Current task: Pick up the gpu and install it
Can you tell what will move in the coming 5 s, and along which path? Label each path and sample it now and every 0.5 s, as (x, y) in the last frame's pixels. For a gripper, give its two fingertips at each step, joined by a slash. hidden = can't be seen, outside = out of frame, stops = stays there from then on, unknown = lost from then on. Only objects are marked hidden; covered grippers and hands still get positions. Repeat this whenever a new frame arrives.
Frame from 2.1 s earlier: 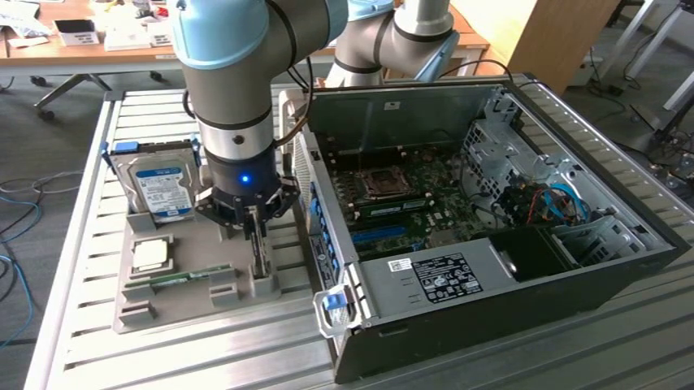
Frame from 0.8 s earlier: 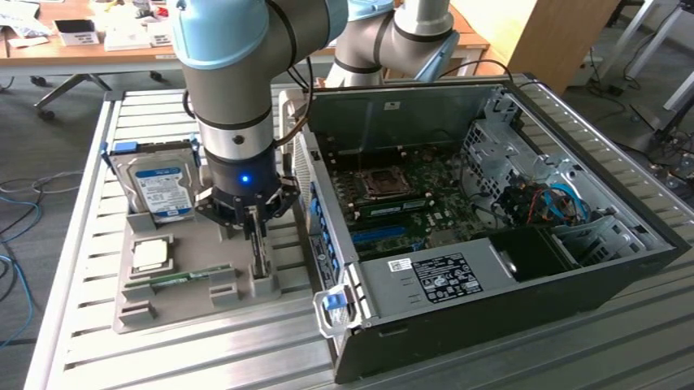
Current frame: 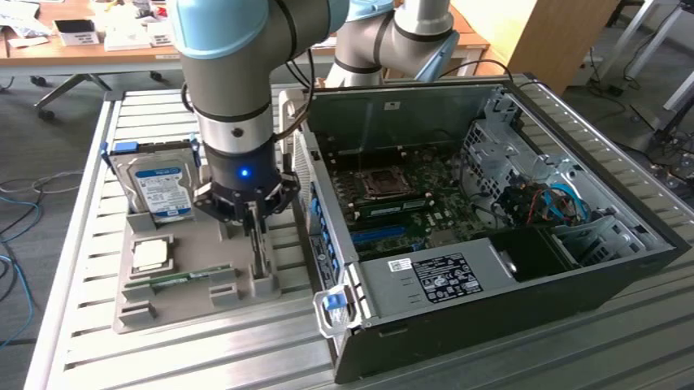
graphics card: (256, 226) (255, 221) (254, 214) (253, 205) (251, 195) (250, 186) (249, 179) (248, 173) (248, 171) (248, 168) (247, 164)
gripper: (260, 230)/(248, 232) (260, 224)/(248, 226) (259, 216)/(246, 218) (258, 207)/(245, 209) (257, 197)/(244, 199) (256, 188)/(242, 190) (255, 181)/(241, 183) (255, 176)/(240, 178) (254, 175)/(240, 177) (254, 172)/(240, 174) (254, 168)/(239, 170)

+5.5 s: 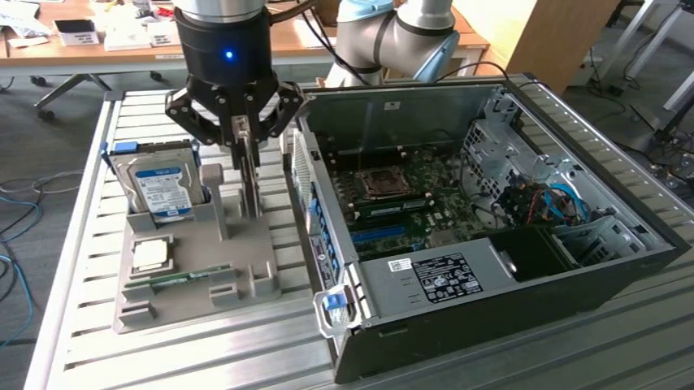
graphics card: (246, 158) (246, 155) (246, 152) (245, 148) (245, 143) (244, 140) (244, 140) (243, 134) (242, 126) (241, 118) (241, 113)
gripper: (253, 163)/(238, 164) (253, 158)/(238, 160) (253, 158)/(238, 160) (252, 155)/(237, 157) (252, 147)/(236, 149) (251, 145)/(236, 147) (251, 145)/(236, 147) (251, 140)/(235, 142) (250, 132)/(234, 133) (249, 123)/(233, 125) (249, 118)/(232, 119)

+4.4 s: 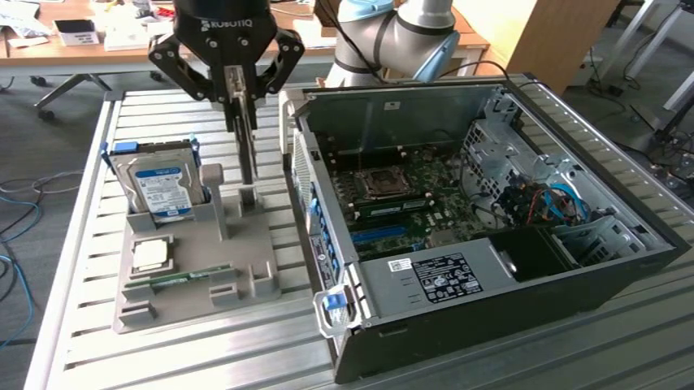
graphics card: (241, 119) (241, 114) (242, 112) (245, 112) (252, 111) (262, 111) (271, 111) (280, 110) (288, 109) (298, 109) (307, 109)
gripper: (249, 125)/(233, 127) (249, 118)/(232, 120) (249, 118)/(232, 119) (251, 118)/(235, 119) (260, 117)/(244, 118) (268, 116)/(252, 118) (277, 115)/(261, 117) (285, 115)/(269, 116) (292, 114)/(277, 115) (300, 113)/(285, 115) (308, 112)/(293, 114)

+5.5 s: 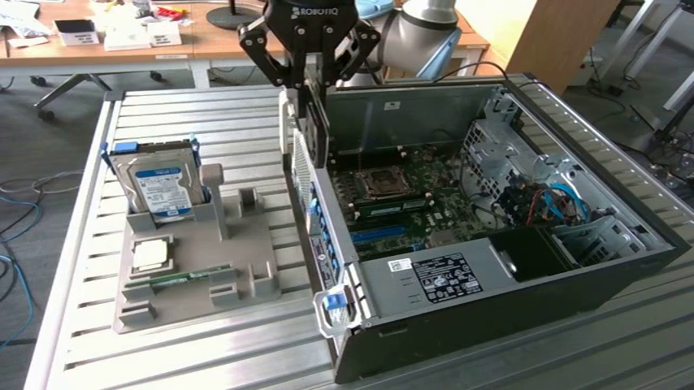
graphics card: (317, 108) (325, 108) (334, 108) (342, 108) (351, 107) (360, 107) (370, 107) (378, 107) (386, 107) (393, 107) (400, 106)
gripper: (316, 112)/(301, 113) (324, 111)/(309, 112) (332, 110)/(317, 112) (340, 110)/(326, 111) (348, 109)/(334, 110) (356, 108)/(342, 110) (366, 107)/(352, 109) (379, 106)/(366, 107) (390, 105)/(376, 106) (397, 105)/(383, 106) (399, 104)/(386, 106)

